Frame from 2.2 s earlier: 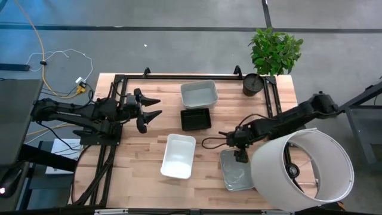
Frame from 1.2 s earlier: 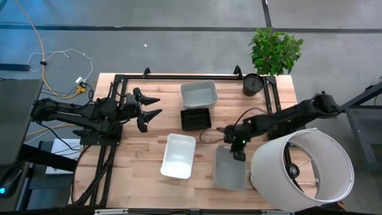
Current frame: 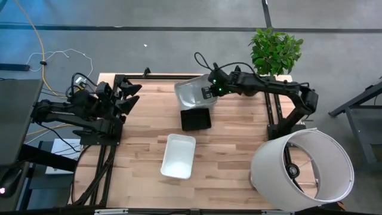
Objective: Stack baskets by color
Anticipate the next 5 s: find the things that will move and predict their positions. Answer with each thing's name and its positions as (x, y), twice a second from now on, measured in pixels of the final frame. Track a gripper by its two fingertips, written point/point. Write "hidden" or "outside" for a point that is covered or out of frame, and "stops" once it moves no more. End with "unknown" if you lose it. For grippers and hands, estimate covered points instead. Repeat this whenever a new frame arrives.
white plastic basket: (178, 156) (178, 156) (178, 156) (178, 156) (178, 156) (178, 156) (178, 156) (178, 156) (178, 155) (175, 151) (160, 136)
robot's left gripper: (141, 86)/(139, 96) (141, 84)/(140, 94) (141, 83)/(140, 94) (141, 83)/(140, 93) (141, 83)/(140, 93) (143, 85)/(142, 95) (146, 85)/(147, 94) (163, 112)/(163, 120) (179, 147)/(179, 147) (170, 142)/(170, 142) (151, 122)/(151, 122)
robot's right gripper: (211, 91)/(211, 91) (216, 89)/(216, 89) (216, 93)/(216, 93) (215, 95)/(215, 95) (213, 90)/(220, 89) (224, 100)/(231, 94) (219, 111)/(221, 105) (219, 113)/(220, 108) (220, 107)/(221, 107) stops

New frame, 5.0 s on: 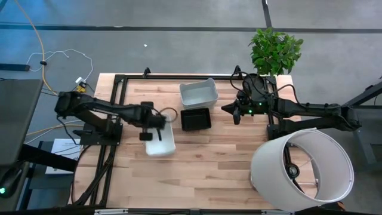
white plastic basket: (160, 136) (155, 126) (154, 122) stops
black plastic basket: (196, 119) (196, 119) (196, 119) (196, 119) (196, 119) (215, 125) (222, 127) (226, 127) (232, 126) (241, 125) (242, 125)
robot's left gripper: (151, 122)/(151, 122) (152, 105)/(152, 105) (150, 100)/(150, 100) (150, 83)/(150, 83) stops
robot's right gripper: (221, 108)/(221, 108) (221, 106)/(221, 106) (221, 106)/(221, 106) (207, 118)/(207, 118) (198, 122)/(198, 122) (225, 124)/(225, 124) (241, 115)/(241, 115) (214, 118)/(214, 118) (215, 130)/(215, 130) (227, 129)/(227, 129) (224, 130)/(224, 130)

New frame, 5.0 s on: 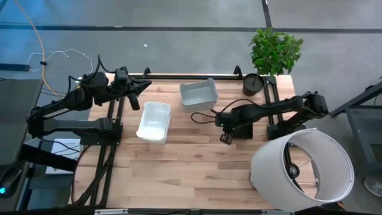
gray plastic basket: (199, 93) (199, 93) (199, 93) (199, 96) (201, 102) (202, 112) (192, 124) (194, 123) (197, 122) stops
gray plastic basket: (199, 96) (199, 96) (199, 96) (200, 98) (201, 105) (202, 115) (192, 126) (194, 125) (196, 124) stops
robot's left gripper: (151, 81)/(151, 81) (152, 81)/(152, 81) (153, 82)/(153, 82) (153, 82)/(153, 82) (153, 82)/(153, 82) (153, 84)/(153, 84) (154, 87)/(154, 87) (154, 89)/(154, 89) (154, 88)/(154, 88) (154, 89)/(154, 89) (145, 96)/(145, 96)
robot's right gripper: (224, 130)/(224, 130) (231, 132)/(231, 132) (210, 97)/(210, 97) (196, 98)/(196, 98) (204, 108)/(204, 108) (195, 126)/(195, 126) (189, 119)/(189, 119) (206, 112)/(206, 112) (212, 104)/(212, 104) (226, 107)/(226, 107) (232, 105)/(232, 105)

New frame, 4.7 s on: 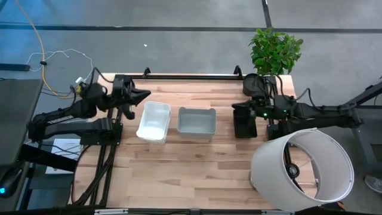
robot's left gripper: (151, 92)/(151, 92) (140, 98)/(140, 98) (147, 103)/(147, 103) (148, 111)/(148, 111) (151, 117)/(151, 117) (151, 121)/(151, 121) stops
robot's right gripper: (231, 105)/(231, 105) (230, 107)/(230, 107) (227, 112)/(227, 112) (227, 112)/(227, 112) (227, 112)/(227, 112) (229, 114)/(229, 114) (244, 115)/(244, 115) (249, 122)/(249, 122) (240, 130)/(240, 130) stops

